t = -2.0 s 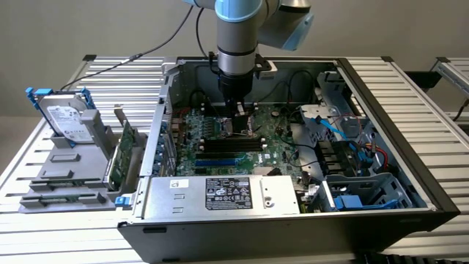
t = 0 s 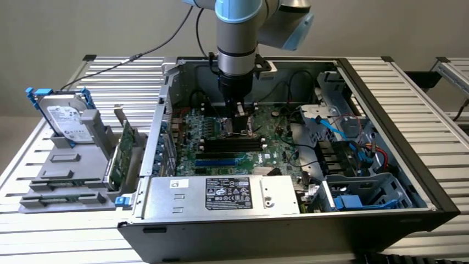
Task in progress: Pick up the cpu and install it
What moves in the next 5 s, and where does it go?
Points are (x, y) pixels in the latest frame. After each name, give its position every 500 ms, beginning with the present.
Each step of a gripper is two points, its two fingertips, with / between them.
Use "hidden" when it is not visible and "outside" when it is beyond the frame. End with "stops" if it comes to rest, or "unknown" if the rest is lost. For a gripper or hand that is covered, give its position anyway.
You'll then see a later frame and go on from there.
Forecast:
gripper: (236, 134)/(231, 118) (236, 133)/(231, 120) (236, 133)/(231, 120) (236, 133)/(231, 120) (235, 133)/(231, 121) (235, 132)/(231, 120) (235, 131)/(231, 119) (235, 130)/(231, 118) (235, 128)/(231, 116) stops

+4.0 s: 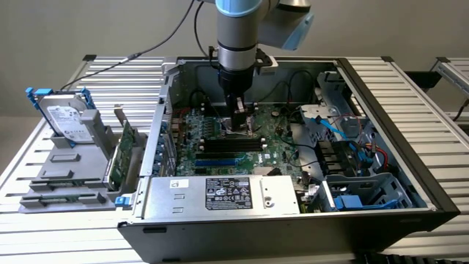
gripper: (235, 128)/(231, 116) (235, 126)/(231, 113) (235, 124)/(231, 112) (235, 123)/(231, 110) (235, 119)/(231, 106) (235, 116)/(231, 104) (235, 116)/(230, 103) (235, 116)/(229, 104) (235, 116)/(228, 105) (235, 118)/(226, 106) (235, 118)/(225, 107)

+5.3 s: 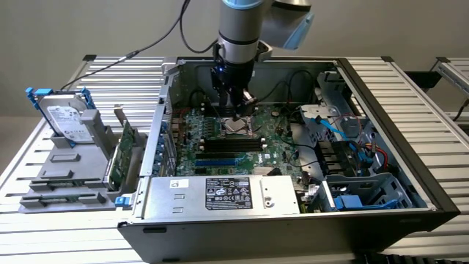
gripper: (235, 119)/(224, 107) (237, 119)/(222, 106) (241, 120)/(226, 107) (241, 126)/(227, 112) (244, 126)/(230, 113) (245, 127)/(231, 114) (245, 128)/(230, 115) (243, 129)/(228, 116) stops

